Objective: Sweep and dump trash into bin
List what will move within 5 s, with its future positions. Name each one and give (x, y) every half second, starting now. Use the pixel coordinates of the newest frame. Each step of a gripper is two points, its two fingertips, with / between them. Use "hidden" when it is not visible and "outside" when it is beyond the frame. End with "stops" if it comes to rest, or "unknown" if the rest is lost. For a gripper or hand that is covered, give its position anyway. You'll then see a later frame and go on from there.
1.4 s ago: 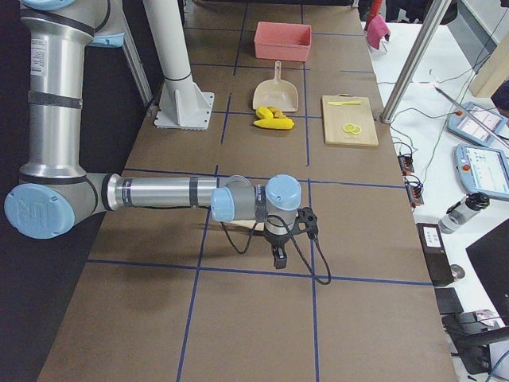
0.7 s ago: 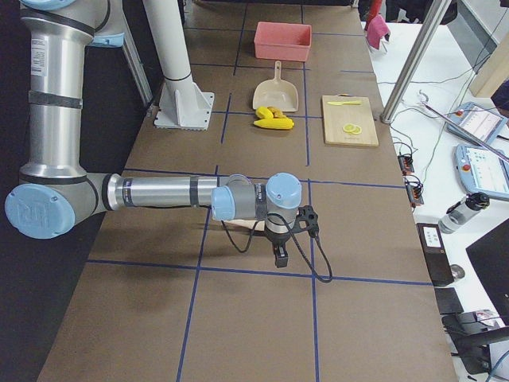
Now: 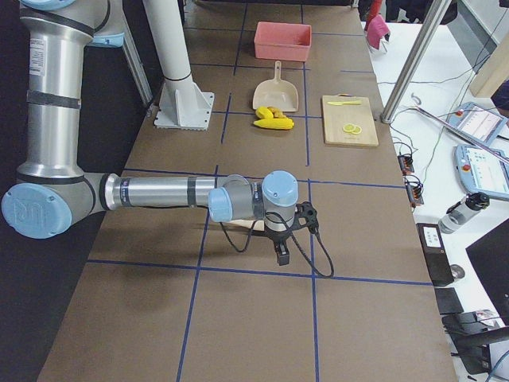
beige hand brush with black bristles: (257, 227) (257, 227) (257, 227) (257, 227) (257, 227) (257, 227) (262, 210) (269, 185) (272, 164) (274, 144) (274, 144)
robot's left gripper: outside/(291, 0) (296, 3)/(291, 9) (296, 24)/(287, 29) (294, 38)/(283, 42) (294, 42)/(282, 46) (294, 43)/(282, 47) (294, 47)/(281, 50) (286, 60)/(271, 63) (282, 65)/(267, 66) (281, 68)/(265, 68) (280, 71)/(264, 70)
robot's right gripper: (274, 235)/(281, 260) (275, 226)/(280, 251) (260, 203)/(261, 226) (246, 199)/(245, 220) (238, 211)/(237, 232) (235, 217)/(234, 234) (236, 212)/(235, 218) (247, 183)/(247, 189) (255, 155)/(256, 160) (253, 142)/(253, 147) (252, 142)/(253, 147)

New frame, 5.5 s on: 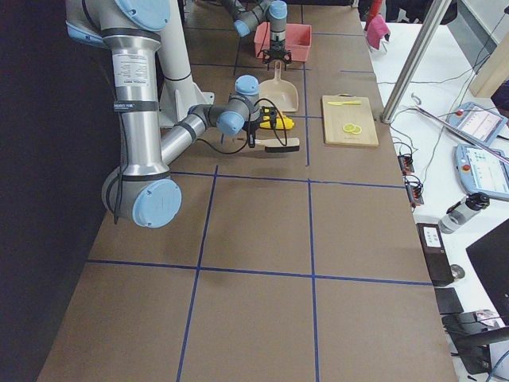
beige hand brush with black bristles: (273, 144) (271, 143) (270, 143) (265, 140) (258, 136) (254, 133) (254, 129) (256, 123) (259, 117) (259, 112) (264, 113)
beige dustpan: (276, 92) (276, 92) (277, 92) (278, 92) (280, 92) (280, 93) (281, 96) (280, 101) (280, 106) stops
yellow corn cob: (274, 123) (274, 123) (274, 123) (274, 123) (274, 123) (274, 123) (276, 122) (280, 119) (283, 117) stops
yellow oval toy food: (264, 113) (264, 113) (264, 113) (264, 113) (264, 113) (264, 113) (265, 112) (267, 108) (270, 105) (273, 103) (274, 104)
tan ginger-shaped toy food: (278, 113) (278, 113) (278, 113) (278, 113) (278, 113) (278, 113) (279, 112) (283, 110) (286, 108) stops
robot's left gripper: (282, 73)/(267, 73) (283, 76)/(269, 76) (279, 77)/(272, 77) (280, 76)/(275, 76) (283, 75)/(278, 75) (284, 76)/(278, 76) (283, 78)/(277, 78) (282, 82)/(276, 82) (281, 88)/(275, 89) stops
robot's right gripper: (252, 142)/(252, 147) (250, 142)/(251, 147) (250, 141)/(250, 145) (246, 137)/(245, 142) (238, 131)/(238, 136) (233, 128)/(232, 132) (235, 124)/(234, 129) (238, 117)/(237, 121) (239, 112)/(239, 116) (240, 107)/(240, 111) (243, 106)/(243, 110)

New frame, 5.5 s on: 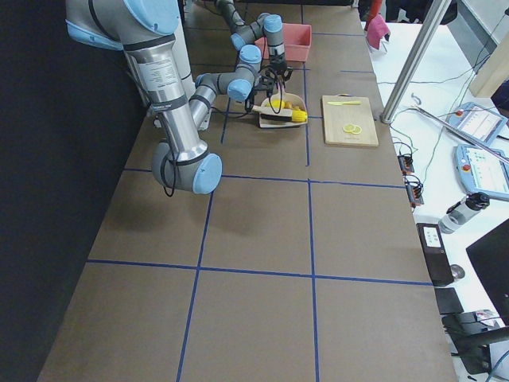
beige hand brush with black bristles: (268, 113) (275, 120) (281, 126) (286, 134) (290, 144) (290, 150) (290, 154) (290, 158) (290, 161) (290, 164) (289, 166)
beige dustpan: (282, 108) (287, 107) (291, 105) (296, 94) (302, 73) (303, 51) (303, 28) (301, 15) (299, 12) (298, 8) (299, 7)
yellow corn cob: (289, 115) (292, 113) (296, 111) (302, 100) (309, 77) (309, 55) (306, 32) hidden hidden hidden hidden
yellow oval toy food: (276, 104) (278, 104) (280, 104) (285, 94) (291, 72) (292, 50) (291, 27) (290, 17) (288, 17) (286, 17) (285, 21)
tan ginger-shaped toy food: (290, 107) (293, 106) (295, 104) (299, 93) (304, 71) (303, 49) (302, 26) (300, 16) (299, 17) (297, 19) (296, 23)
robot's left gripper: (282, 90)/(276, 91) (282, 90)/(276, 91) (282, 90)/(277, 91) (288, 83)/(282, 84) (292, 62)/(287, 63) (293, 34)/(288, 35) (289, 12)/(284, 14) (289, 2)/(284, 4) outside outside outside
robot's right gripper: (249, 107)/(248, 111) (251, 110)/(250, 114) (259, 116)/(258, 121) (267, 129)/(266, 133) (268, 139)/(267, 143) (269, 141)/(267, 146) (269, 147)/(267, 151) (268, 155)/(267, 160) (267, 161)/(266, 166) stops

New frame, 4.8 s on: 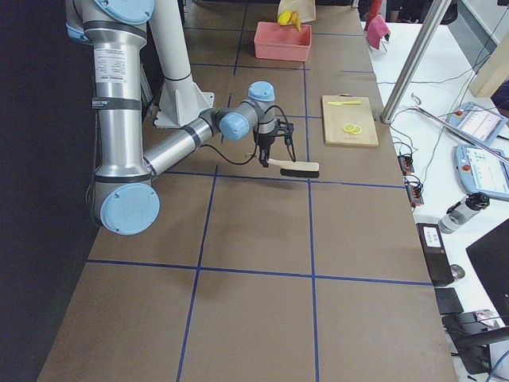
beige hand brush with black bristles: (289, 166) (289, 166) (289, 166) (289, 166) (289, 167) (290, 167) (290, 168) (290, 168) (290, 168) (290, 167) (283, 175)
beige dustpan: (297, 6) (302, 7) (306, 8) (311, 9) (297, 42) (287, 66) (283, 76) (279, 86) (276, 92) stops
yellow oval toy food: (285, 17) (286, 25) (287, 33) (289, 41) stops
tan ginger-shaped toy food: (296, 20) (296, 28) (296, 36) (296, 44) hidden hidden hidden hidden (296, 45) stops
robot's left gripper: outside outside outside outside (301, 22)/(295, 23) (288, 58)/(282, 58) (281, 69)/(275, 69) (278, 73)/(272, 73) (280, 73)/(274, 73) (286, 68)/(272, 68) (287, 44)/(271, 46)

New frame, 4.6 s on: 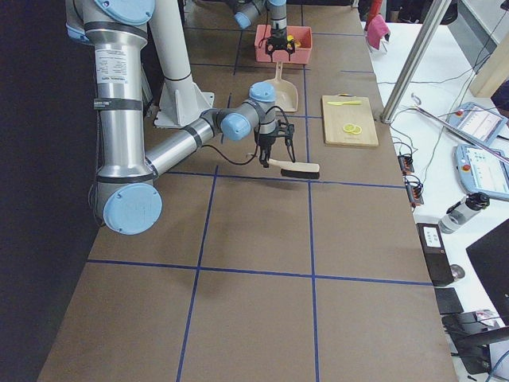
beige hand brush with black bristles: (289, 167) (281, 179) (271, 193) (263, 211) (259, 221) stops
robot's left gripper: (287, 63)/(271, 64) (287, 37)/(272, 38) (297, 16)/(283, 19) (302, 2)/(289, 8) outside/(292, 6) outside/(291, 6) outside outside outside stops
robot's right gripper: (267, 162)/(266, 167) (261, 169)/(260, 174) (249, 186)/(248, 191) (239, 207)/(238, 212) (236, 216)/(235, 222) (238, 210)/(235, 226) (246, 204)/(240, 226) (256, 213)/(250, 237) (266, 226)/(263, 252) (266, 230)/(265, 257) (266, 232)/(265, 260)

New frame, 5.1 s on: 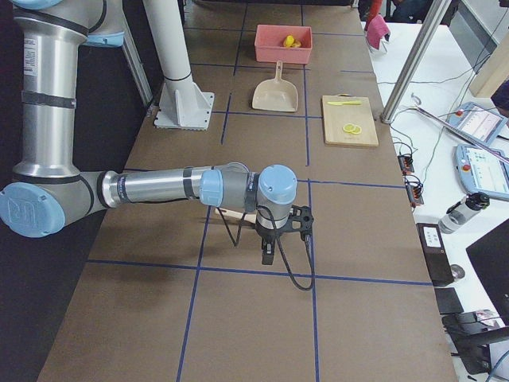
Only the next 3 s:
robot's right gripper: (266, 232)/(266, 260) (268, 232)/(267, 259) (268, 232)/(267, 260) (268, 232)/(267, 259) (271, 224)/(270, 251) (273, 221)/(272, 249) (277, 218)/(278, 246)

